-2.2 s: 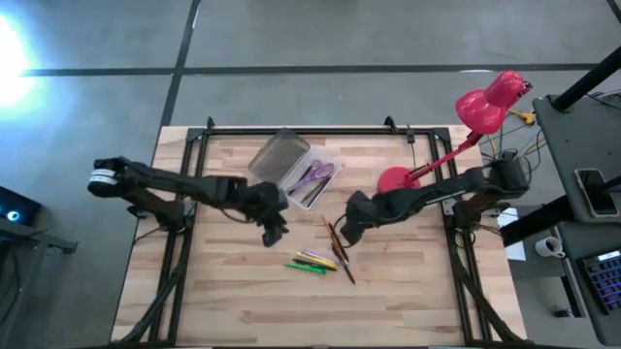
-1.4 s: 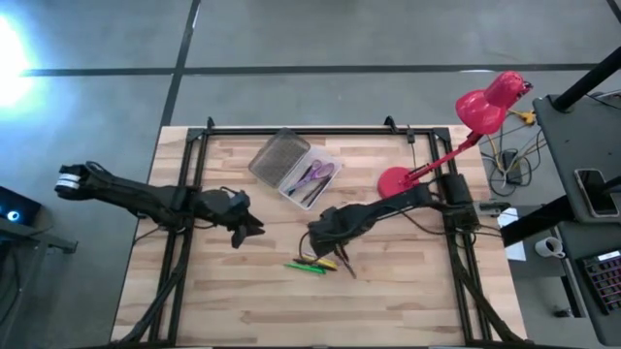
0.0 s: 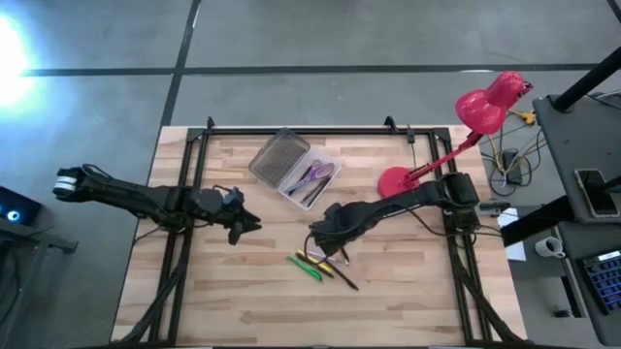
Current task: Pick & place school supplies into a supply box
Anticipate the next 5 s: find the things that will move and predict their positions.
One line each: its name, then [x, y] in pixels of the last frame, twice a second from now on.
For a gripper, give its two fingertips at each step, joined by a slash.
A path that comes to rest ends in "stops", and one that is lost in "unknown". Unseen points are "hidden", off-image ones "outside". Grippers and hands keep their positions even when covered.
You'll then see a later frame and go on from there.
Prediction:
black marker pen: [340, 244] [339, 244] [337, 244] [337, 244] [337, 244] [337, 244] [337, 244] [337, 244] [334, 232] hidden hidden
robot's right gripper: [341, 237]/[348, 232] [338, 240]/[344, 236] [333, 239]/[340, 235] [335, 240]/[340, 236] [334, 244]/[340, 239] [333, 244]/[339, 240] [332, 244]/[338, 238] [333, 242]/[338, 238] [333, 235]/[333, 234] [318, 200]/[318, 199] [321, 174]/[321, 174]

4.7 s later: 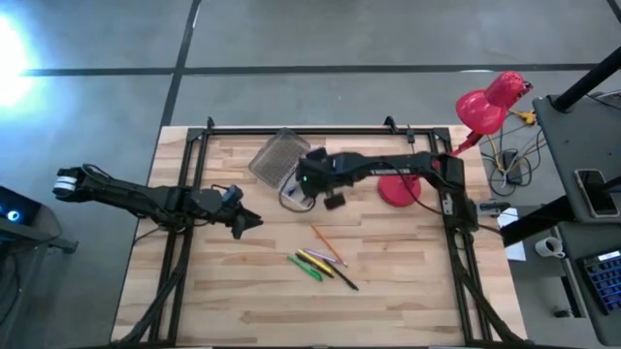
green pen: [305, 269] [305, 269] [305, 269] [305, 269] [305, 269] [305, 269] [305, 269] [301, 270] [290, 272] [299, 240] [308, 208]
robot's left gripper: [261, 219]/[263, 222] [263, 213]/[265, 216] [263, 211]/[265, 214] [263, 210]/[265, 214] [270, 235]/[269, 242] [290, 259]/[287, 267] [306, 265]/[303, 273] [302, 265]/[299, 272] [289, 272]/[289, 273] [294, 196]/[295, 196] [304, 177]/[305, 177]
robot's right gripper: [319, 182]/[318, 182] [319, 178]/[318, 177] [314, 178]/[310, 171] [321, 217]/[326, 209] [337, 232]/[344, 224] [367, 235]/[375, 227] [383, 238]/[392, 232] [386, 236]/[394, 230] [387, 237]/[395, 230] [377, 231]/[385, 224] [363, 220]/[372, 215]

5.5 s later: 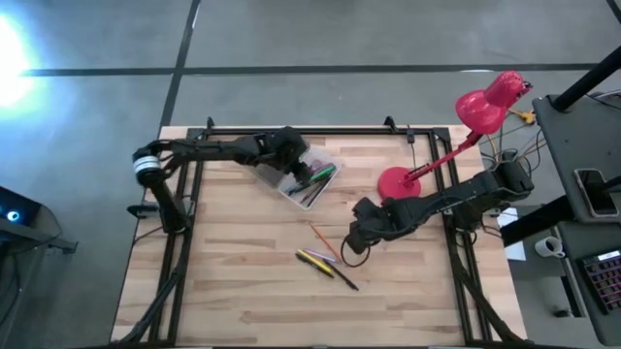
orange pencil: [329, 245] [329, 245] [329, 245] [329, 245] hidden hidden hidden [302, 175] stops
robot's left gripper: [306, 169]/[310, 173] [287, 213]/[289, 217] [279, 220]/[281, 224] [278, 220]/[281, 224] [278, 221]/[280, 225] [277, 226]/[279, 230] [277, 224]/[279, 228] [281, 233]/[283, 239] [298, 257]/[297, 264] [312, 265]/[309, 272] [309, 259]/[307, 267]
robot's right gripper: [358, 229]/[365, 222] [340, 246]/[345, 238] [331, 253]/[337, 245] [332, 246]/[333, 244] [318, 203]/[318, 203] [312, 172]/[313, 173] [308, 181]/[312, 184] [311, 195]/[318, 190] [354, 221]/[360, 214] [364, 237]/[370, 232] [364, 235]/[369, 230]

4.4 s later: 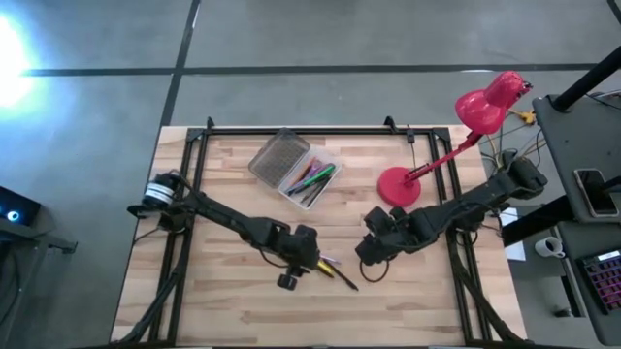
lavender pen: [322, 256] [322, 256] [323, 255] [328, 242] [329, 242] [329, 241] [329, 241] hidden hidden hidden hidden
black pen: [314, 266] [314, 266] [314, 266] [308, 270] hidden [303, 184] [310, 189] stops
robot's left gripper: [313, 265]/[310, 272] [308, 259]/[306, 267] [308, 261]/[307, 266] [300, 267]/[300, 268] [304, 193]/[305, 194] [306, 179]/[310, 180] [301, 191]/[306, 197] [287, 212]/[292, 218] [284, 214]/[289, 220] [284, 215]/[289, 221] [284, 225]/[288, 232]
robot's right gripper: [364, 237]/[370, 231] [364, 236]/[370, 230] [364, 234]/[369, 229] [364, 234]/[370, 229] [363, 227]/[369, 223] [358, 234]/[363, 229] [343, 245]/[345, 238] [331, 248]/[331, 241] [329, 247]/[329, 241] [329, 239]/[329, 238] [324, 193]/[324, 191]

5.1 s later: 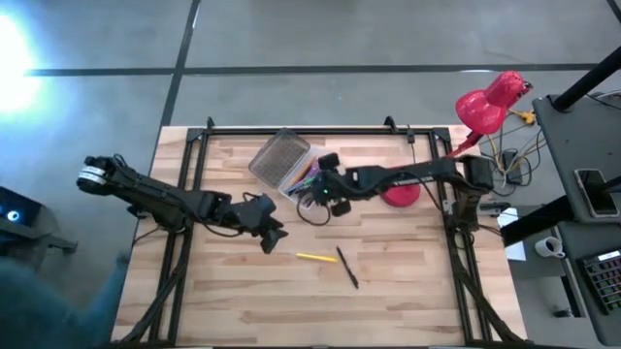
yellow pen: [316, 257] [316, 257] [316, 257] [316, 257] [316, 257] [316, 257] [308, 207] [305, 179] [308, 183] [311, 187] [312, 188]
robot's left gripper: [283, 226]/[288, 233] [284, 225]/[288, 232] [285, 224]/[288, 233] [301, 249]/[301, 260] [317, 258]/[316, 268] [313, 259]/[313, 263] [311, 226]/[312, 227] [307, 170]/[307, 170] [301, 178]/[304, 180] [300, 175]/[305, 180] [294, 194]/[300, 199]
robot's right gripper: [323, 186]/[323, 184] [315, 181]/[314, 178] [326, 185]/[327, 175] [359, 233]/[364, 224] [378, 256]/[383, 247] [378, 257]/[384, 249] [373, 249]/[379, 244] [356, 244]/[363, 241] [354, 245]/[360, 241] [352, 249]/[359, 245] [345, 265]/[356, 258]

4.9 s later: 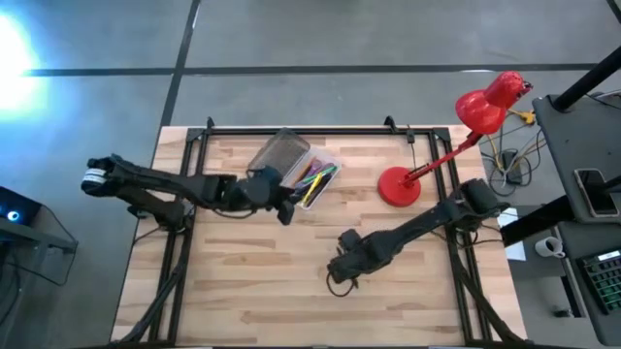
slim black pen: [347, 268] [347, 268] [327, 238] [308, 172] [306, 170] [304, 169] [303, 169] [303, 169] [306, 171] hidden hidden
translucent gray supply box lid: [278, 157] [278, 157] [278, 157] [278, 157] [278, 157] [278, 157] [278, 157] [280, 157] [287, 156] [306, 175] [310, 179]
robot's left gripper: [295, 190]/[301, 195] [272, 200]/[279, 204] [252, 202]/[259, 203] [243, 184]/[250, 186] [232, 164]/[240, 166] [241, 150]/[245, 149] [255, 154]/[255, 154] [263, 152]/[263, 152] [273, 148]/[273, 148] [294, 164]/[294, 164] [303, 172]/[303, 172]
robot's right gripper: [344, 264]/[355, 258] [345, 272]/[350, 267] [328, 240]/[328, 240] [315, 180]/[316, 180] [313, 167]/[318, 169] [323, 193]/[326, 192] [336, 204]/[336, 204] [334, 196]/[334, 196] [332, 193]/[332, 193] [326, 196]/[326, 196] [342, 202]/[342, 202]

